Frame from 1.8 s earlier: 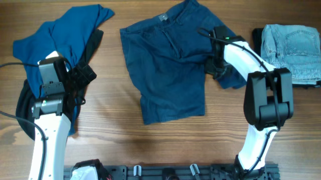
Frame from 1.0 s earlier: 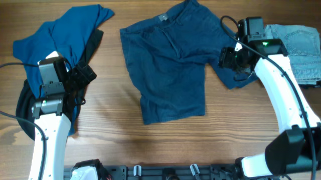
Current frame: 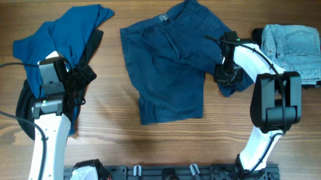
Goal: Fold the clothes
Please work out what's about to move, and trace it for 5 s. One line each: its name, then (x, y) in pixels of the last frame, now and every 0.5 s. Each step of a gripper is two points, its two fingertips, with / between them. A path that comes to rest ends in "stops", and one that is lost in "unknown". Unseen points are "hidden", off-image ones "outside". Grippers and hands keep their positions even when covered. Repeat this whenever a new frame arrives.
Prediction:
dark blue shorts: (181, 62) (181, 62) (181, 62) (181, 62) (180, 63) (165, 71) (161, 73) (161, 73) (161, 74) (164, 75) (168, 76)
robot's left gripper: (67, 81)/(88, 66) (79, 67)/(100, 56) (112, 28)/(133, 24) (117, 34)/(136, 32) (128, 37)/(128, 37) (103, 56)/(103, 56) (101, 51)/(101, 51) (101, 52)/(101, 51) (101, 55)/(101, 55) (93, 74)/(93, 74) (107, 81)/(116, 77)
robot's right gripper: (224, 85)/(224, 85) (208, 69)/(232, 73) (209, 64)/(233, 69) (209, 65)/(233, 69) (209, 65)/(233, 69) (207, 68)/(231, 72) (181, 113)/(200, 111) (177, 122)/(185, 120) (182, 123)/(183, 123) (204, 96)/(204, 97) (210, 78)/(211, 78)

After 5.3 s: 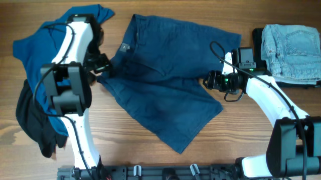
dark blue shorts: (171, 76) (171, 76) (171, 76) (179, 74) (185, 71) stops
robot's left gripper: (94, 85)/(110, 79) (81, 70)/(94, 62) (74, 57)/(90, 47) (73, 56)/(91, 46) (74, 55)/(91, 46) (87, 72)/(101, 68) (96, 85)/(113, 79) (110, 98)/(124, 87) (120, 100)/(128, 89) (117, 102)/(124, 89) (119, 97)/(121, 93)
robot's right gripper: (204, 83)/(219, 86) (198, 97)/(211, 99) (197, 107)/(198, 107) (213, 95)/(213, 95) (231, 81)/(231, 81) (224, 76)/(236, 80) (224, 106)/(241, 112) (210, 109)/(229, 124) (214, 123)/(226, 142) (212, 119)/(221, 140) (213, 126)/(213, 126)

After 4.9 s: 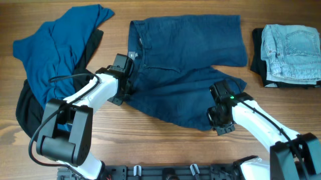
dark blue shorts: (185, 71) (185, 71) (179, 69) (168, 75) (170, 70) (170, 63) (168, 56) (164, 54) stops
robot's left gripper: (118, 99)/(122, 92) (121, 94)/(121, 94) (112, 97)/(112, 97) (100, 104)/(100, 103) (105, 73)/(105, 73) (97, 54)/(97, 54) (99, 42)/(99, 42) (90, 42)/(98, 21) (99, 55)/(116, 40) (106, 75)/(127, 66) (103, 71)/(117, 61)
robot's right gripper: (213, 126)/(214, 127) (214, 128)/(214, 128) (227, 112)/(227, 113) (228, 103)/(228, 103) (214, 69)/(215, 69) (222, 39)/(222, 39) (216, 30)/(216, 30) (206, 16)/(224, 25) (194, 27)/(215, 30) (189, 52)/(209, 55) (206, 39)/(206, 39)

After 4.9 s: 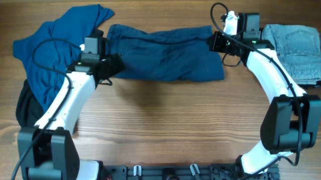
dark blue shorts: (164, 54) (164, 54) (164, 54) (164, 54) (162, 54) (159, 50) (163, 50) (179, 50) (180, 51) (181, 53) (182, 54)
robot's left gripper: (104, 72)/(120, 63) (102, 57)/(118, 51) (99, 58)/(116, 55) (105, 59)/(118, 57) (112, 61)/(112, 61) (117, 41)/(117, 41) (124, 40)/(124, 40) (162, 35)/(162, 35) (185, 43)/(186, 43) (188, 45)/(198, 46) (182, 45)/(203, 47)
robot's right gripper: (207, 40)/(207, 40) (199, 47)/(199, 47) (198, 48)/(199, 48) (199, 49)/(199, 49) (199, 50)/(199, 50) (200, 52)/(200, 52) (199, 56)/(199, 56) (198, 56)/(198, 56) (198, 55)/(198, 55) (197, 55)/(197, 55) (215, 49)/(215, 49)

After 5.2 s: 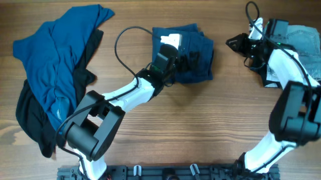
dark blue shorts: (182, 54) (182, 54) (182, 54) (182, 54) (182, 55) (182, 54) (182, 54) (180, 54) (176, 54) (173, 52) (221, 30)
robot's left gripper: (177, 52)/(198, 53) (135, 43)/(157, 38) (112, 52)/(135, 44) (83, 55)/(104, 41) (73, 61)/(93, 45) (75, 63)/(94, 47) (80, 65)/(100, 51) (88, 66)/(109, 55) (87, 67)/(109, 56) (86, 68)/(108, 57) (85, 70)/(108, 59)
robot's right gripper: (226, 42)/(230, 44) (213, 38)/(219, 40) (177, 41)/(190, 36) (173, 44)/(192, 38) (174, 48)/(193, 43) (182, 35)/(205, 32) (211, 48)/(232, 51) (200, 59)/(215, 63) (188, 58)/(199, 61) (184, 61)/(184, 61) (236, 10)/(236, 10)

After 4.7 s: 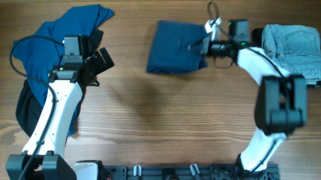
dark blue shorts: (178, 48) (249, 18) (278, 24) (295, 34) (293, 47) stops
robot's right gripper: (190, 45)/(190, 45) (265, 8)/(265, 9) (313, 13)/(313, 13) (305, 30)/(306, 30) (292, 57)/(297, 74) (303, 61)/(314, 84) (307, 18)/outside (296, 43)/(318, 57) (301, 34)/outside (318, 18)/outside (289, 55)/(320, 66)

